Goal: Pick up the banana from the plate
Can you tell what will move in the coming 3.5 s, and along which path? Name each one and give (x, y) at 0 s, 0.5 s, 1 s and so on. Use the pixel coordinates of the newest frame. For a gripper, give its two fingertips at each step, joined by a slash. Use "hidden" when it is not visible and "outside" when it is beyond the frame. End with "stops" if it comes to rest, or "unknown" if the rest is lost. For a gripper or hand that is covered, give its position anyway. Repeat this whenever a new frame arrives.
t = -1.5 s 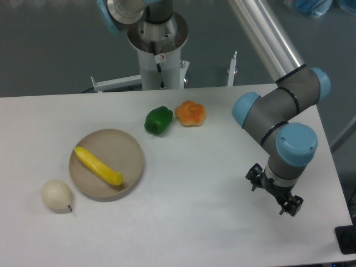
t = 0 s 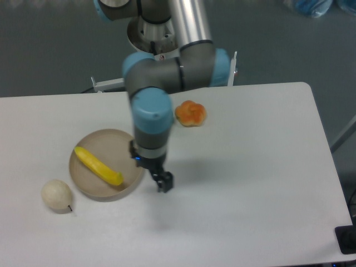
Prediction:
yellow banana: (98, 166) (99, 167) (99, 167) (99, 168) (112, 172) (156, 178) (202, 180) (217, 181)
gripper: (158, 187)/(138, 164) (127, 185)/(108, 163) (128, 187)/(113, 170) (121, 181)/(120, 180) (125, 178)/(125, 178) (192, 186)/(192, 186) (240, 187)/(240, 187) (252, 194)/(252, 194)

